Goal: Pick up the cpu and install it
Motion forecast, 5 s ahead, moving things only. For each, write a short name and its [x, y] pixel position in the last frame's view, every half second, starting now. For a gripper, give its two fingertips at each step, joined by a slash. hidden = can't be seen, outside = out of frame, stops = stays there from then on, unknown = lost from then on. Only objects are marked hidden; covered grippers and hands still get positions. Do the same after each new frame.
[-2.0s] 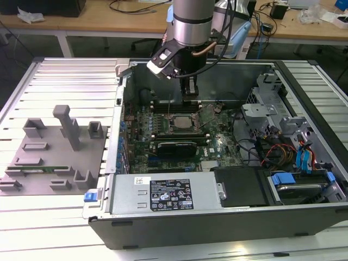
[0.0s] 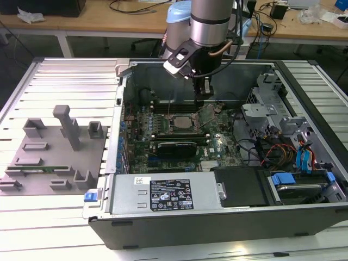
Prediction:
gripper: [198, 106]/[198, 106] [199, 106]/[199, 106] [200, 106]/[199, 106] [204, 106]/[204, 106] [207, 106]/[207, 106] [209, 106]/[209, 106] [211, 106]/[211, 106] [213, 106]/[213, 106] [219, 107]/[219, 107] stops

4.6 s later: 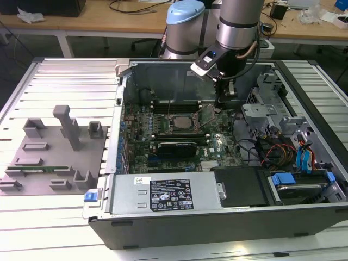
metal CPU socket load plate: [206, 115] [206, 115] [206, 115] [206, 115] [206, 115] [206, 115] [206, 115] [205, 115] [203, 114] [199, 113] [194, 115]
gripper: [219, 107]/[219, 107] [221, 108]/[220, 108] [221, 111]/[221, 111] [220, 113]/[220, 113] [220, 113]/[220, 113] [218, 114]/[218, 113] [217, 114]/[217, 113] [215, 114]/[215, 113] [213, 114]/[213, 114] [209, 114]/[209, 114] [205, 114]/[205, 114]

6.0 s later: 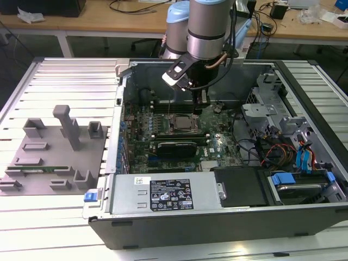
gripper: [197, 114]/[197, 114] [197, 114]/[197, 114] [195, 115]/[195, 115] [192, 116]/[192, 116] [189, 118]/[189, 118] [186, 119]/[186, 118] stops

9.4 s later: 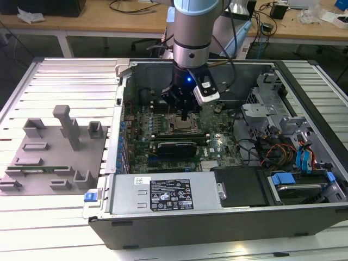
thin metal socket lever: [169, 106] [169, 106] [169, 108] [169, 110] [169, 112] stops
gripper: [184, 119]/[184, 119] [183, 120]/[182, 120] [180, 121]/[180, 121] [175, 123]/[174, 123] [172, 125]/[172, 125] stops

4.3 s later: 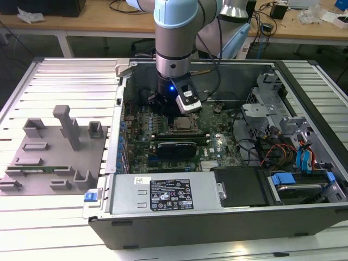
gripper: [171, 126]/[171, 126] [171, 126]/[171, 126] [171, 126]/[171, 126] [171, 125]/[171, 125] [171, 124]/[171, 124] [172, 120]/[172, 120] [174, 119]/[174, 119] [181, 119]/[180, 119] [184, 119]/[184, 119] stops

